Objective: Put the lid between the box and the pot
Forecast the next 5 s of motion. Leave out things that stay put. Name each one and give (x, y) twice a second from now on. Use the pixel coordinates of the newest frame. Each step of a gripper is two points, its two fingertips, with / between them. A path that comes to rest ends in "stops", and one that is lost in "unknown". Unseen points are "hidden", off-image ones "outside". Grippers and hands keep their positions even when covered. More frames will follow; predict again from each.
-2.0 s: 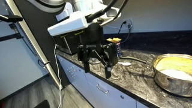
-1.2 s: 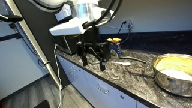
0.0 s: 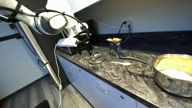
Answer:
glass pot lid: (97, 59) (97, 59) (97, 59) (97, 59) (97, 59) (97, 59) (97, 59) (98, 59) (95, 51) (91, 42) (99, 37)
gripper: (91, 55)/(81, 54) (92, 56)/(83, 54) (95, 55)/(87, 53) (94, 54)/(88, 52) (95, 54)/(89, 52) (98, 54)/(91, 53) (97, 55)/(94, 54) (96, 55)/(95, 55) (94, 50)/(93, 50) (86, 39)/(85, 39) (99, 26)/(98, 26)

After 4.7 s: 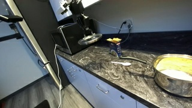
glass pot lid: (90, 39) (104, 36) (118, 33) (132, 31) (141, 36) (143, 47) (142, 55) (142, 55) (145, 54) (146, 56) (145, 58)
gripper: (88, 34)/(87, 34) (101, 27)/(100, 27) (103, 28)/(102, 29) (127, 25)/(126, 25) (137, 31)/(135, 31) (140, 44)/(139, 43) (138, 52)/(137, 51) (138, 53)/(137, 52) (143, 48)/(142, 48) (144, 51)/(143, 50) (144, 54)/(142, 53)

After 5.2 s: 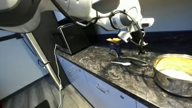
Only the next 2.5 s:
gripper: (143, 54)/(142, 53) (145, 54)/(141, 51) (144, 42)/(137, 38) (139, 32)/(131, 29) (121, 26)/(111, 27) (102, 21)/(93, 23)

